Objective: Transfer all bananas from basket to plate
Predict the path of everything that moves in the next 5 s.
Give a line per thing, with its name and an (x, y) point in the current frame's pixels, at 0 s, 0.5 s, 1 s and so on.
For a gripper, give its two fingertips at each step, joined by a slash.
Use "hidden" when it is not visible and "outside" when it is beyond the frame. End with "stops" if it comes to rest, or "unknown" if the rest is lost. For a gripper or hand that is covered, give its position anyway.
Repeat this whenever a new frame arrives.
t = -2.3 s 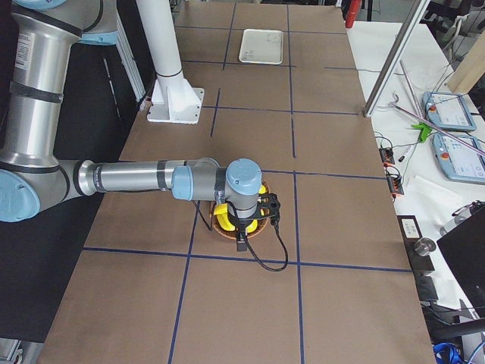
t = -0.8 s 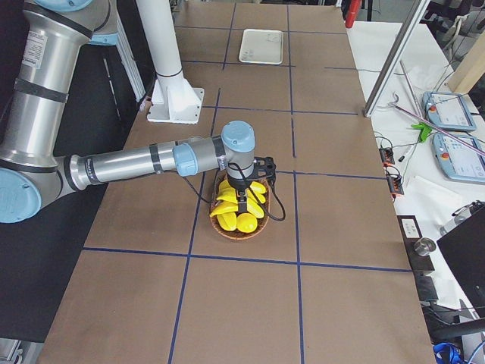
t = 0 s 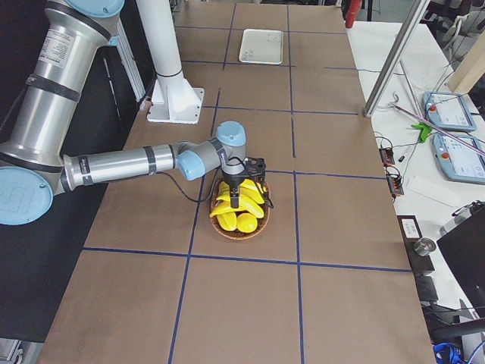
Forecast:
yellow banana: (242, 203) (242, 203) (242, 203) (242, 202) (247, 195) (254, 172) (260, 149) (266, 128) (270, 109) (270, 94) (267, 83)
robot's left gripper: outside outside outside outside outside outside outside (277, 4)/(275, 9) (272, 21)/(270, 22) (267, 38)/(268, 38) (259, 50)/(267, 47)
robot's right gripper: (236, 188)/(236, 208) (235, 196)/(235, 214) (237, 196)/(237, 211) (238, 199)/(238, 207) (243, 192)/(243, 199) (250, 165)/(250, 173) (258, 142)/(260, 150) (262, 122)/(264, 130) (265, 107)/(266, 115) (269, 89)/(269, 96) (266, 73)/(266, 80)

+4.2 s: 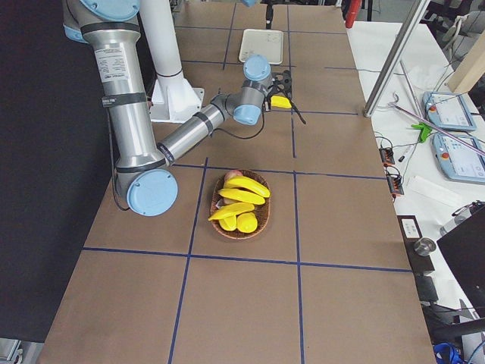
yellow banana: (272, 101) (269, 89) (266, 77) (263, 67) (258, 64) (254, 61) (252, 60) (252, 60) (252, 60) (253, 59) (256, 53)
robot's left gripper: (269, 30)/(268, 30) (266, 44)/(270, 42) (256, 51)/(266, 48) (255, 52)/(266, 48) (256, 55)/(268, 52) (258, 59)/(269, 57) (256, 62)/(267, 60) (259, 63)/(268, 61) (261, 64)/(266, 63) (262, 64)/(266, 63) (268, 56)/(272, 56)
robot's right gripper: (268, 98)/(269, 106) (268, 81)/(268, 88) (262, 68)/(262, 75) (253, 63)/(253, 71) (246, 58)/(246, 66) (243, 57)/(243, 64) (242, 56)/(242, 64) (242, 57)/(242, 64) (242, 55)/(243, 64) (244, 50)/(244, 69) (254, 69)/(253, 87)

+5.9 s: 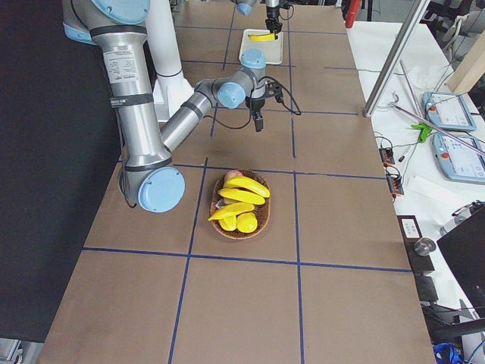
yellow banana: (248, 185) (248, 185) (248, 185) (248, 185) (248, 185) (248, 185) (248, 185) (248, 185) (248, 185) (248, 181) (254, 159)
robot's left gripper: (273, 38)/(276, 39) (275, 33)/(279, 34) (274, 34)/(278, 36) (272, 27)/(278, 29) (273, 24)/(279, 25) stops
robot's right gripper: (253, 115)/(258, 131) (252, 117)/(257, 133) (252, 117)/(257, 133) (248, 124)/(252, 140) (246, 144)/(250, 159) (245, 167)/(249, 180) (245, 176)/(249, 188) (245, 180)/(247, 187) (244, 181)/(246, 187) (245, 177)/(247, 182) (246, 154)/(247, 160)

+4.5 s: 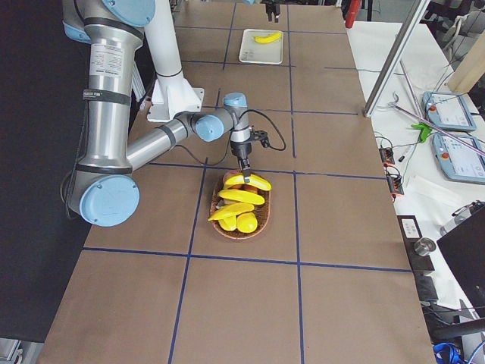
yellow banana: (248, 180) (254, 158) (261, 136) (267, 114) (264, 97) (262, 86) (260, 77) (258, 67) stops
robot's left gripper: (270, 23)/(276, 24) (271, 22)/(276, 23) (275, 26)/(278, 26) (274, 38)/(278, 36) (272, 46)/(279, 43) (269, 53)/(277, 49) (265, 59)/(275, 55) (259, 65)/(269, 62) (258, 66)/(267, 64) (256, 67)/(265, 65) (258, 69)/(262, 68)
robot's right gripper: (245, 176)/(247, 182) (246, 153)/(247, 160) (252, 123)/(253, 131) (262, 106)/(261, 115) (258, 90)/(258, 100) (253, 74)/(253, 83) (251, 64)/(251, 73) (251, 61)/(251, 70) (250, 60)/(250, 69) stops

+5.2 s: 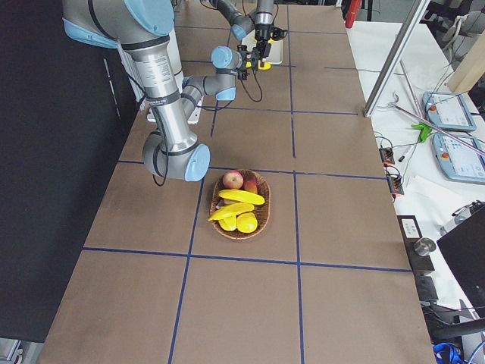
yellow banana: (255, 65) (259, 59) (262, 53) (266, 47) (267, 45) stops
robot's left gripper: (259, 69)/(262, 68) (262, 66)/(266, 65) (274, 59)/(278, 58) (271, 48)/(275, 48) (271, 42)/(275, 43) (273, 36)/(278, 37) (276, 27)/(285, 27) (272, 36)/(280, 36) (269, 40)/(276, 40) stops
robot's right gripper: (248, 56)/(248, 72) (249, 57)/(249, 76) (256, 75)/(255, 93) (253, 93)/(254, 108) (250, 97)/(252, 112) (250, 98)/(252, 112) (249, 103)/(252, 118) (241, 126)/(247, 141) (234, 145)/(241, 161) (234, 169)/(238, 188) (234, 179)/(234, 198)

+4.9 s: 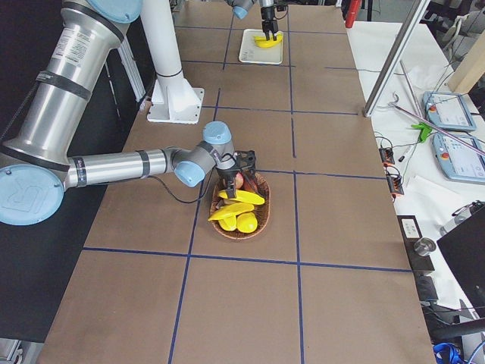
yellow banana: (242, 196) (242, 196) (242, 194) (245, 176) (250, 153) (255, 127) (260, 101) (265, 75) stops
robot's left gripper: (268, 41)/(274, 42) (267, 42)/(274, 43) (267, 43)/(274, 43) (267, 43)/(274, 43) (267, 48)/(272, 48) (268, 58)/(272, 57) (265, 67)/(272, 65) (263, 71)/(272, 68) (263, 71)/(272, 68) (266, 76)/(272, 73) (267, 76)/(271, 75)
robot's right gripper: (234, 177)/(234, 196) (233, 185)/(233, 203) (235, 189)/(235, 198) (236, 180)/(236, 187) (244, 151)/(245, 158) (257, 120)/(259, 127) (256, 87)/(258, 94) (255, 74)/(257, 80) (253, 71)/(254, 77) (252, 69)/(254, 77) (250, 64)/(253, 80)

